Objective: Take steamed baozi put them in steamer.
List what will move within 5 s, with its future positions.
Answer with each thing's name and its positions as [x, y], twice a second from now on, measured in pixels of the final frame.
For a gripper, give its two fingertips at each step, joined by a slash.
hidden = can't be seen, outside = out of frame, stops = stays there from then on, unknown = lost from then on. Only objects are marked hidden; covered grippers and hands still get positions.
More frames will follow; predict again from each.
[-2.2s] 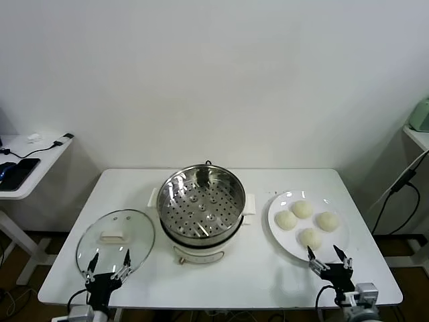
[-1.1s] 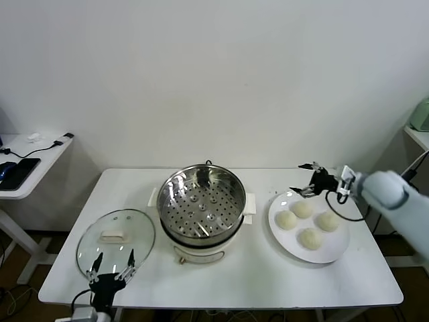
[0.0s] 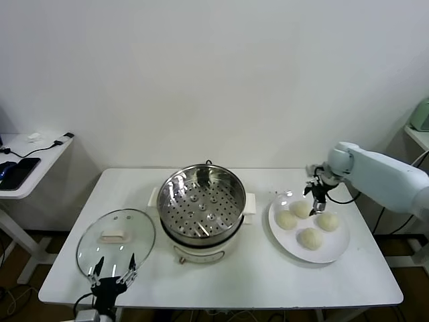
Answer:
white steamed baozi: [302, 209] [301, 209] [301, 202] [281, 181] [239, 171] [212, 183] [207, 187] stops
left gripper: [104, 256]/[133, 253] [106, 258]/[135, 255] [107, 258]/[138, 256] [109, 256]/[139, 254] [108, 254]/[139, 251] [106, 254]/[137, 252] [106, 255]/[137, 252] [107, 256]/[138, 252] [108, 256]/[140, 253] [110, 258]/[141, 255] [111, 259]/[142, 257]
right gripper: [304, 195]/[310, 215] [302, 198]/[306, 215] [300, 194]/[304, 209] [279, 172]/[286, 188] [233, 162]/[248, 174] [201, 178]/[225, 182] [196, 181]/[219, 184] [194, 177]/[221, 181] [213, 180]/[238, 187] [245, 190]/[261, 203] [276, 201]/[285, 220]

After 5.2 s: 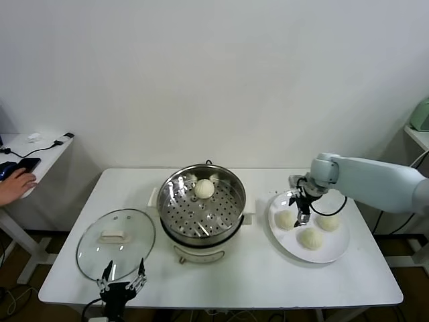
white steamed baozi: [286, 219] [286, 219] [287, 209] [257, 205] [221, 203] [184, 201] stops
right gripper: [289, 205]/[294, 226] [286, 209]/[289, 226] [287, 199]/[290, 216] [257, 195]/[260, 212] [220, 193]/[223, 210] [182, 191]/[186, 208] [179, 190]/[185, 213] [194, 180]/[199, 202] [266, 178]/[274, 203] [312, 213]/[320, 237] [309, 220]/[317, 242]

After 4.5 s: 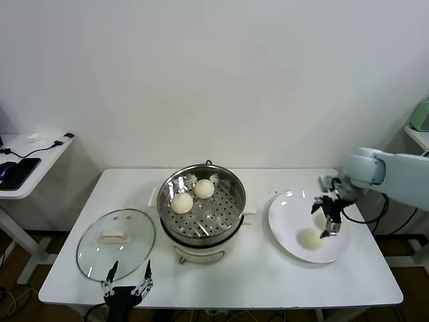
white steamed baozi: [311, 238] [311, 238] [309, 233] [296, 209] [284, 184] [225, 192] [204, 219] [201, 221] [198, 223] stops
left gripper: [118, 260]/[149, 259] [116, 260]/[148, 259] [115, 260]/[147, 258] [115, 260]/[147, 258] [115, 259]/[147, 257] [114, 258]/[145, 256] [113, 259]/[144, 257] [112, 258]/[143, 256] stops
right gripper: [312, 213]/[320, 237] [309, 220]/[317, 242] [305, 221]/[312, 241] [293, 197]/[301, 216] [280, 173]/[290, 191] [214, 184]/[236, 196] [191, 213]/[215, 219] [191, 201]/[218, 209] [190, 190]/[220, 199] [223, 177]/[250, 191] [300, 168]/[315, 189]

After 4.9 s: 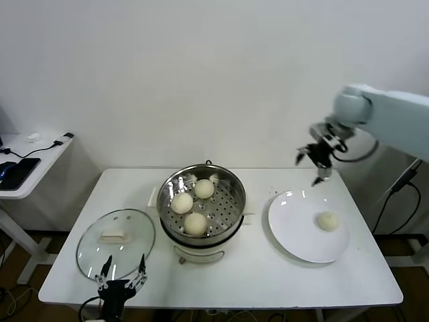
white steamed baozi: [328, 221] [328, 221] [328, 221] [327, 220] [326, 213] [283, 204] [240, 196] [223, 199] [222, 205] stops
left gripper: [111, 255]/[143, 254] [112, 260]/[143, 258] [112, 262]/[143, 260] [112, 260]/[144, 259] [113, 259]/[145, 257] [115, 257]/[147, 256] [117, 255]/[148, 254] [118, 254]/[149, 254] [117, 254]/[148, 253] [114, 251]/[146, 250] [110, 245]/[143, 244]
right gripper: [296, 164]/[312, 185] [321, 194]/[332, 215] [324, 208]/[334, 229] [324, 210]/[331, 228] [324, 204]/[329, 221] [281, 195]/[285, 212] [238, 185]/[242, 204] [221, 188]/[225, 206] [219, 193]/[225, 213] [228, 176]/[230, 198] [249, 142]/[241, 162]

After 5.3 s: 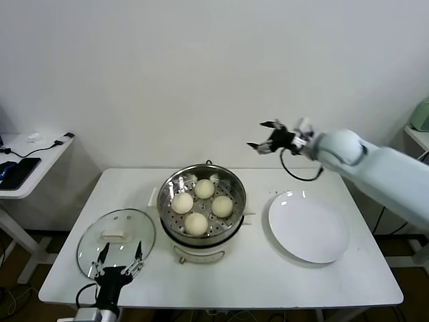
glass lid with white handle: [116, 244] [116, 244] [116, 244] [116, 244] [116, 244] [116, 244] [116, 244] [115, 244] [107, 241] [97, 223] [135, 209]
left gripper: [109, 242]/[141, 240] [101, 241]/[133, 240] [92, 240]/[125, 240] [95, 235]/[119, 241] [98, 231]/[112, 242] [101, 225]/[110, 240] [105, 219]/[111, 235] [107, 225]/[109, 235] [99, 223]/[100, 231] [86, 203]/[88, 211] [125, 186]/[127, 195]
right gripper: [260, 123]/[247, 143] [276, 156]/[282, 163] [293, 188]/[318, 183] [293, 210]/[318, 208] [294, 232]/[319, 232] [294, 240]/[319, 241] [294, 239]/[319, 240] [292, 239]/[318, 240] [295, 238]/[321, 239] [299, 238]/[325, 239] [300, 240]/[326, 240]

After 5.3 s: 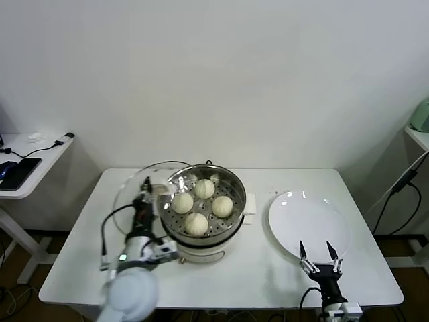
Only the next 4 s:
glass lid with white handle: [158, 201] [198, 201] [204, 201] stops
left gripper: [148, 176]/[150, 186] [189, 176]/[190, 185] [198, 178]/[199, 186] [198, 178]/[199, 186] [198, 176]/[200, 187] [187, 175]/[198, 190] [151, 182]/[177, 198] [115, 206]/[146, 212] [106, 224]/[134, 223]

